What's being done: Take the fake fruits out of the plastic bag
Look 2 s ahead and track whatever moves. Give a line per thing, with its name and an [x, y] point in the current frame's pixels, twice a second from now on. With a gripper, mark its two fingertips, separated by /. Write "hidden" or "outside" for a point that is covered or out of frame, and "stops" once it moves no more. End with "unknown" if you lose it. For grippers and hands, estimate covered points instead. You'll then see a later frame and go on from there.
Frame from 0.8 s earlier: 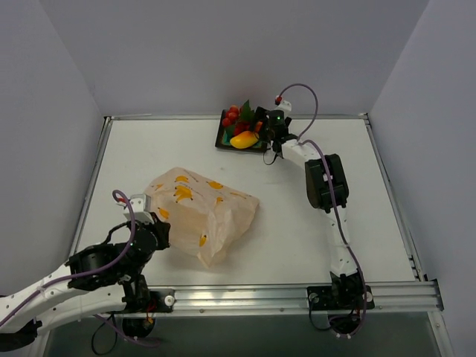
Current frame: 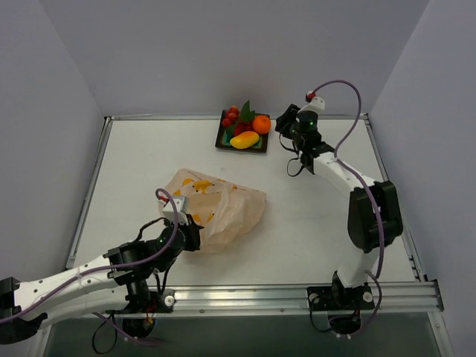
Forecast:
translucent plastic bag with banana print: [213, 210] [226, 209] [225, 210] [224, 214] [223, 214]
robot's left gripper: [204, 228]/[204, 228] [204, 227]/[213, 229] [175, 213]/[199, 219] [138, 204]/[166, 208] [109, 200]/[138, 202]
robot's right gripper: [279, 119]/[286, 122] [283, 154]/[300, 158] [306, 170]/[328, 177] [326, 170]/[347, 178] [338, 160]/[358, 169]

